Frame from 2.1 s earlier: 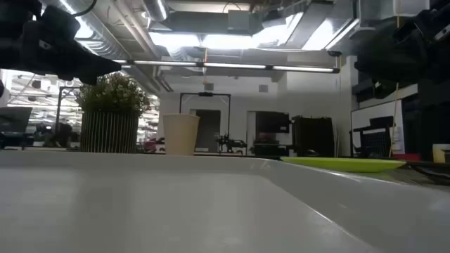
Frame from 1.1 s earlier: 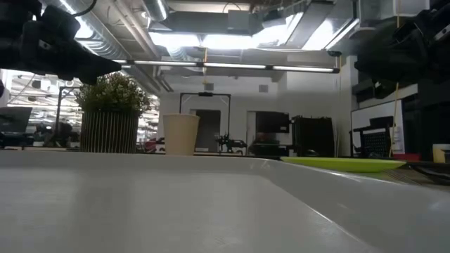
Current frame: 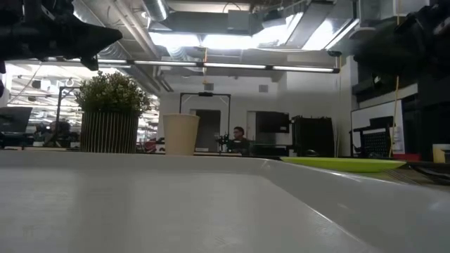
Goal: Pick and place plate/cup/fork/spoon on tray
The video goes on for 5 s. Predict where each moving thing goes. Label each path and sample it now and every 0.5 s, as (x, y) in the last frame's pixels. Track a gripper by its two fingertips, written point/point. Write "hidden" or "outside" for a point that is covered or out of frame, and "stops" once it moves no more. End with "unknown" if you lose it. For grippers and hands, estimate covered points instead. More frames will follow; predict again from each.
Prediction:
green plate: (343, 164) (343, 164) (343, 164) (343, 164) (343, 164) (342, 164) (306, 139) (248, 97) (189, 55) (116, 67) (62, 99)
robot's right gripper: (350, 44)/(343, 52) outside/(348, 6) (322, 27)/(317, 31) (334, 111)/(332, 108) (344, 151)/(340, 146) (343, 165)/(339, 159) (335, 162)/(334, 161) (300, 119)/(300, 118) (257, 12)/(256, 12) (179, 65)/(179, 65) (122, 133)/(120, 127)

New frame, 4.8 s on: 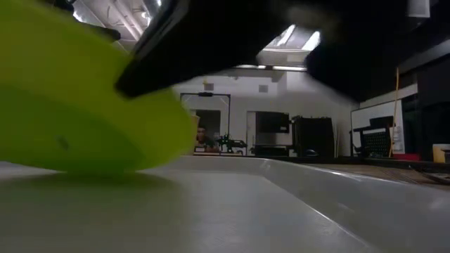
green plate: (67, 95) (55, 105) (51, 110) (54, 152) (59, 172) stops
robot's right gripper: (128, 106)/(127, 104) (60, 80)/(61, 75) (53, 79)/(56, 76) (22, 48)/(29, 48) (24, 53)/(31, 53) (71, 43)/(76, 44) outside (193, 51)/(195, 57) (179, 53)/(180, 59) (179, 21)/(179, 26) (192, 51)/(194, 51)

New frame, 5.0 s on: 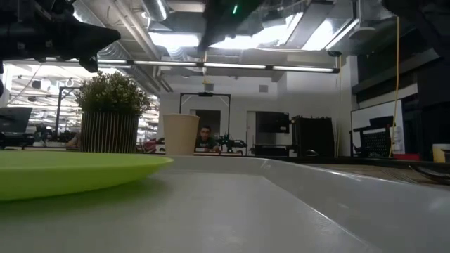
beige paper cup: (181, 135) (181, 135) (186, 135) (191, 135) (196, 135) (204, 82) (224, 76) (225, 112) (223, 120) (221, 128) (223, 128)
robot's left gripper: (118, 36)/(118, 36) (120, 45)/(120, 45) (122, 52)/(122, 52) stops
robot's right gripper: (192, 51)/(194, 51) (182, 86)/(183, 86) (173, 95)/(174, 95) (176, 108)/(176, 108) (187, 122)/(187, 122) (199, 64)/(199, 64) (209, 62)/(209, 62) (204, 95)/(204, 95) (197, 104)/(200, 104) (195, 89)/(203, 92) (238, 27)/(243, 35)

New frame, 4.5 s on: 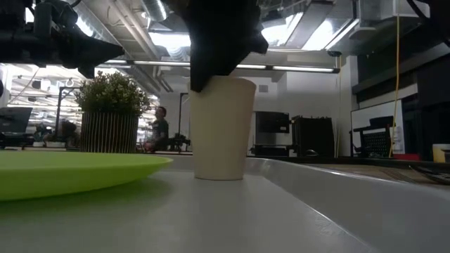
metal spoon: (435, 174) (435, 174) (435, 174) (435, 174) (435, 174) (435, 174) (435, 167) (435, 130) (403, 90) (333, 105) (288, 185)
robot's right gripper: (195, 89)/(203, 92) (238, 27)/(243, 35) outside (408, 96)/(417, 96) (421, 147)/(431, 146) (442, 177)/outside outside outside (381, 72)/(381, 72) (266, 122)/(266, 122) (245, 177)/(250, 178)

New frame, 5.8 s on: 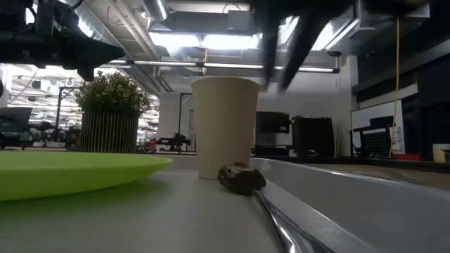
fork with peach handle: (415, 182) (415, 182) (415, 182) (415, 182) (415, 182) (415, 182) hidden hidden hidden hidden (387, 70)
robot's left gripper: (123, 53)/(123, 53) (120, 54)/(120, 54) (121, 55)/(121, 55) (124, 59)/(124, 59) (124, 58)/(124, 58) (124, 58)/(124, 58) (124, 58)/(124, 58) (124, 58)/(124, 58) (124, 58)/(124, 58) (124, 68)/(124, 68) (124, 68)/(124, 68)
robot's right gripper: (266, 93)/(277, 95) outside outside outside outside (447, 144)/outside outside outside outside (435, 145)/(443, 148) (346, 98)/(360, 107)

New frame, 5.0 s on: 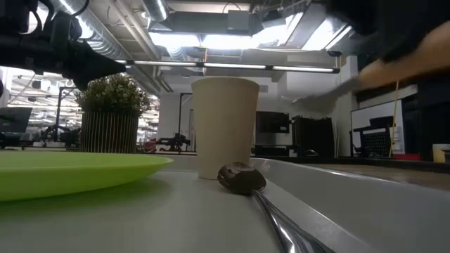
fork with peach handle: (387, 70) (186, 98) (144, 164) (182, 219) stops
robot's left gripper: (124, 68)/(124, 68) (123, 70)/(123, 70) (123, 68)/(123, 68) (122, 67)/(122, 67) (122, 67)/(122, 67) (119, 64)/(119, 64) (116, 56)/(116, 56) (115, 56)/(115, 56) (117, 37)/(117, 37) stops
robot's right gripper: (346, 98)/(360, 107) (181, 129)/(195, 137) (184, 184)/(200, 191) (178, 180)/(204, 193) (150, 79)/(178, 97) outside outside (353, 36)/(338, 44) (376, 46)/(361, 52) (364, 78)/(353, 82) (363, 65)/(354, 70)

